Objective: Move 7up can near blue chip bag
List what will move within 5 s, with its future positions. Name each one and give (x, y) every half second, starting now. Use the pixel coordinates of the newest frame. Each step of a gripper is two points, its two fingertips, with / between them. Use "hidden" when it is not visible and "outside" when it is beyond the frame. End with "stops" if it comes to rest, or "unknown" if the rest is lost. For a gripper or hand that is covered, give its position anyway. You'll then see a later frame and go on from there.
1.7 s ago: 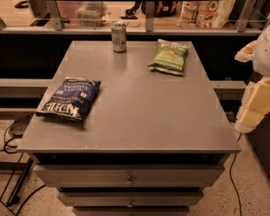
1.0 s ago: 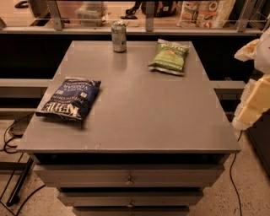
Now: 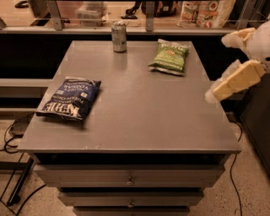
white gripper with yellow fingers: (208, 98)/(223, 40) (189, 91)/(208, 39) (167, 79)/(188, 32) (149, 67)/(172, 25) (141, 63)/(166, 24) (131, 56)/(158, 23) (128, 54)/(156, 26) (125, 53)/(154, 28) (120, 52)/(148, 30) (117, 51)/(143, 32) (114, 49)/(135, 32)

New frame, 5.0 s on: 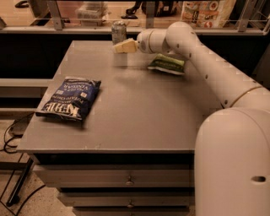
silver 7up can: (119, 37) (119, 37) (119, 37) (118, 37) (117, 35) (119, 32) (122, 28) (124, 27) (121, 31) (116, 39) (110, 48)
white gripper with yellow fingers: (114, 49)/(135, 32) (111, 47)/(128, 31) (107, 44)/(120, 30) (104, 40)/(113, 30) (106, 36)/(112, 29) (109, 32)/(114, 26) (112, 29)/(117, 22) (113, 29)/(119, 21) (111, 34)/(116, 24) (105, 41)/(111, 32) (101, 50)/(107, 40)

